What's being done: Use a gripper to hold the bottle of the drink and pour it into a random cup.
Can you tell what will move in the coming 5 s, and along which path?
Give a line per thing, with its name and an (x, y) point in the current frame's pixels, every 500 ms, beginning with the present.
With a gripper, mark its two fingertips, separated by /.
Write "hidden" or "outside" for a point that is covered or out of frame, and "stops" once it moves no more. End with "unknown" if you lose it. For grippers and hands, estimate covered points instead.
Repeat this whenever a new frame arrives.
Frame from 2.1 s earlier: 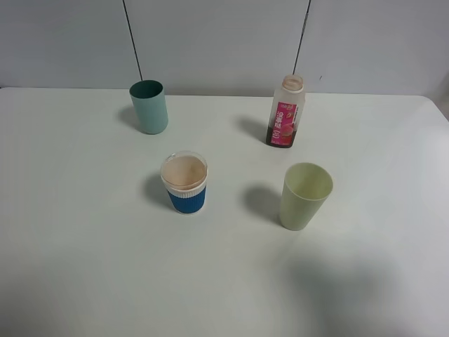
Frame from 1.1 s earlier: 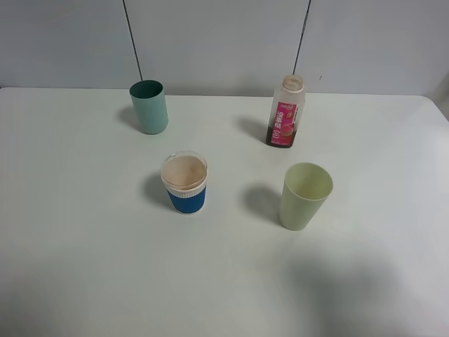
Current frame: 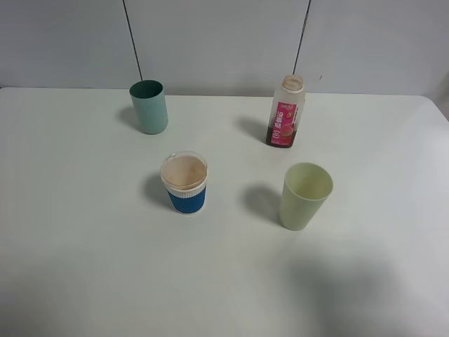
black robot gripper: outside outside outside outside outside (401, 131)/(405, 120) (367, 132)/(375, 122) (332, 133)/(345, 123) (304, 130)/(321, 119) (287, 127)/(306, 110) (275, 131)/(293, 108)

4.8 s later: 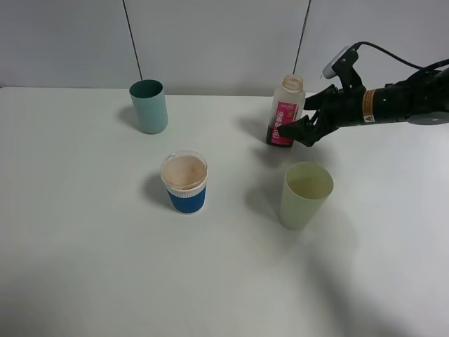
drink bottle with pink label: (286, 113) (286, 113) (283, 115) (280, 117) (285, 96) (273, 69) (252, 52) (228, 57) (217, 69) (214, 83) (214, 79)
black robot gripper: (278, 130)/(295, 108) (272, 132)/(290, 109) (274, 128)/(287, 112) (273, 128)/(285, 114) (278, 110)/(289, 95) (265, 85)/(277, 70) (244, 69)/(256, 54) (222, 76)/(233, 57) (214, 87)/(222, 65) (213, 100)/(221, 73) (215, 96)/(220, 67)

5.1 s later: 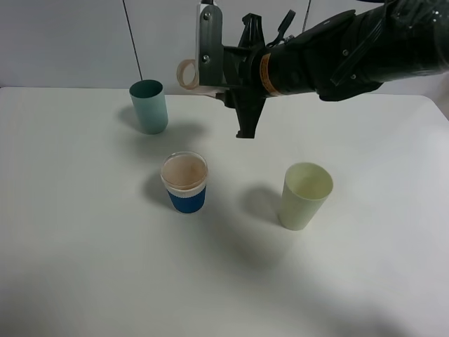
drink bottle with pink label: (215, 78) (212, 80) (213, 81) (213, 82) (214, 80) (213, 81) (213, 82) (213, 82) (209, 82) (206, 82) (203, 82)
black robot gripper: (215, 95)/(220, 65) (213, 98)/(215, 66) (218, 98)/(213, 65) (220, 98)/(211, 66) (222, 95)/(211, 64) (222, 95)/(209, 65) (222, 95)/(208, 65) (222, 95)/(207, 66) (220, 95)/(204, 66) (217, 95)/(201, 66) (215, 95)/(198, 67)

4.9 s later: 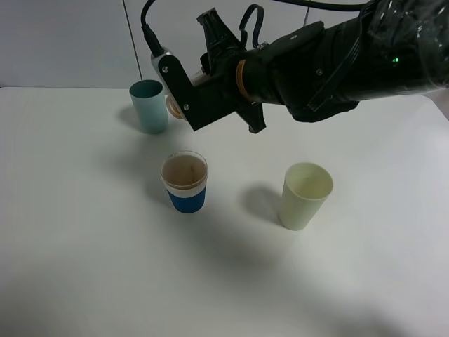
black robot gripper: (215, 95)/(199, 67) (215, 95)/(198, 67) (216, 94)/(196, 67) (216, 94)/(195, 67) (217, 94)/(195, 68) (218, 94)/(195, 68) (218, 93)/(194, 69) (217, 94)/(192, 70) (215, 95)/(190, 72) stops

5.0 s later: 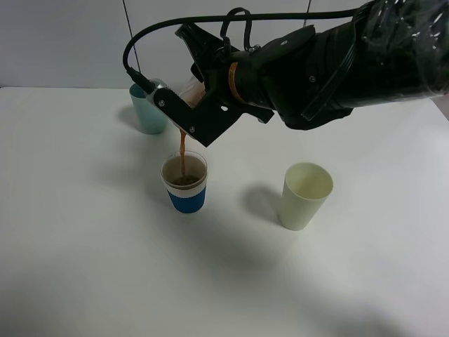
drink bottle with pink label: (201, 86) (200, 87) (200, 87) (199, 87) (198, 88) (196, 89) (194, 90) (193, 90) (193, 91) (193, 86) (212, 72)
black robot gripper: (217, 94)/(189, 73) (217, 94)/(188, 74) (217, 94)/(188, 74) (217, 94)/(187, 74) (215, 95)/(185, 76) (214, 95)/(183, 77) (213, 94)/(180, 79) (212, 94)/(178, 81) (211, 94)/(177, 81) (208, 96)/(185, 72) (217, 90)/(218, 59)

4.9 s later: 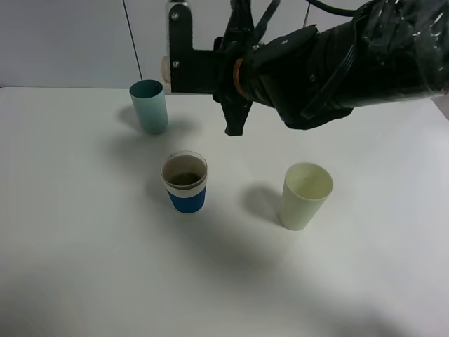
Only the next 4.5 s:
drink bottle with pink label: (206, 73) (244, 64) (267, 52) (271, 79) (270, 106) (266, 117) (264, 114) (258, 103) (258, 112) (259, 113)
black robot gripper: (213, 93)/(212, 60) (239, 74)/(253, 58) (250, 67)/(274, 54) (257, 92)/(278, 79) (258, 117)/(278, 104) (256, 127)/(275, 114) (253, 125)/(272, 111) (248, 116)/(267, 101) (247, 124)/(266, 110) (248, 123)/(267, 111)

